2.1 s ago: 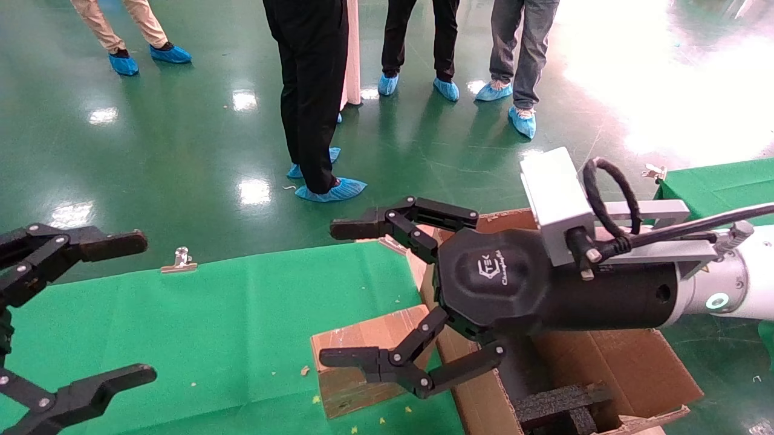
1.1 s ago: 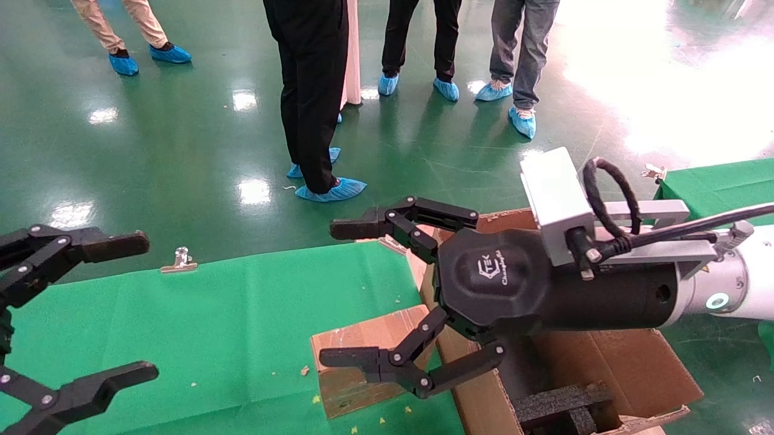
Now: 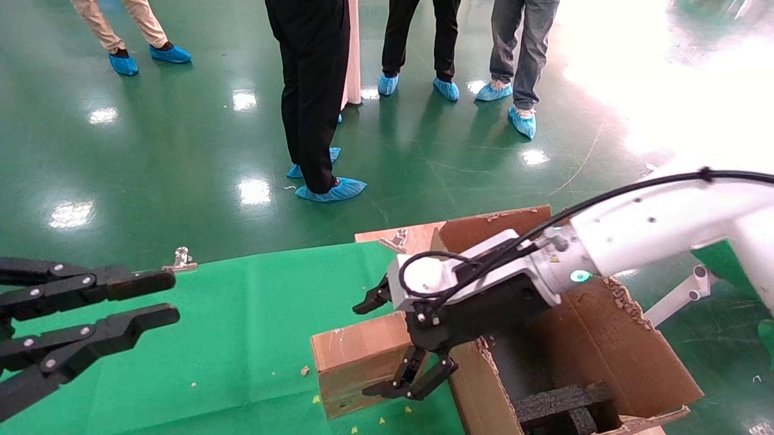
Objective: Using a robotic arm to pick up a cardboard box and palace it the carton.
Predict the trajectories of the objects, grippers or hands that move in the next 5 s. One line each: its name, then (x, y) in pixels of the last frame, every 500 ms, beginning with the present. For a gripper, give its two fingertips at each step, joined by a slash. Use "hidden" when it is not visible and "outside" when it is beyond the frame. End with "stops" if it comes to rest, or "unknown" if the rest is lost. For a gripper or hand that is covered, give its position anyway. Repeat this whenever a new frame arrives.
small brown cardboard box: (370, 361) (370, 361) (370, 361) (370, 361) (370, 361) (374, 319) (379, 266) (385, 214) (415, 191) (510, 198) (568, 230)
robot's left gripper: (112, 324)/(108, 284) (113, 307)/(112, 298) (113, 306)/(112, 298) (112, 321)/(108, 286) (102, 349)/(94, 266) (89, 369)/(80, 256) stops
robot's right gripper: (364, 373)/(356, 308) (380, 364)/(364, 311) (394, 360)/(371, 312) (393, 361)/(371, 313) (389, 359)/(370, 318) (382, 352)/(372, 329) (377, 321)/(372, 307) (396, 217)/(393, 203) (435, 178)/(433, 164) (526, 186)/(525, 173) (591, 222)/(590, 210)

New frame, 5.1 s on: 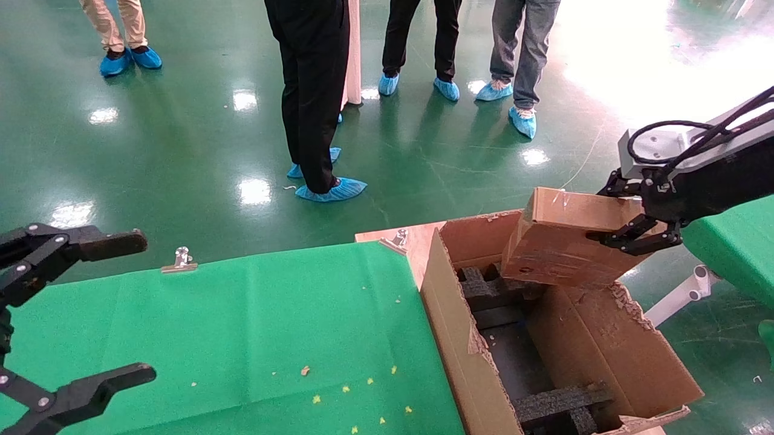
small brown cardboard box: (577, 237) (579, 242) (596, 265) (609, 281) (608, 284) (602, 289) (590, 292) (582, 300) (577, 308) (576, 316) (576, 322)
robot's right gripper: (593, 225)/(592, 213) (592, 229)/(594, 219) (604, 239)/(612, 235) (615, 253)/(623, 250) (614, 255)/(623, 252) (610, 259)/(619, 257) (593, 263)/(601, 261) (582, 273)/(590, 271) (577, 283)/(585, 281) (574, 296)/(582, 294) (573, 305)/(581, 303)

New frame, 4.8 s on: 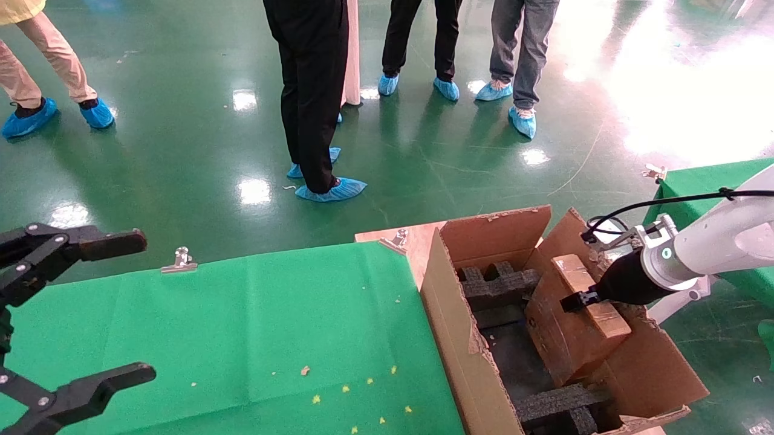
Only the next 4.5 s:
small brown cardboard box: (576, 319) (576, 327) (573, 335) (572, 336) (565, 335) (559, 343) (554, 356) stops
robot's right gripper: (574, 301)/(581, 299) (572, 314)/(580, 311) (568, 326)/(576, 323) (566, 328)/(574, 325) (562, 325)/(579, 319) (548, 288)/(577, 279) (501, 210)/(534, 199) (466, 178)/(497, 164) (435, 196)/(465, 180) (381, 223)/(406, 200)

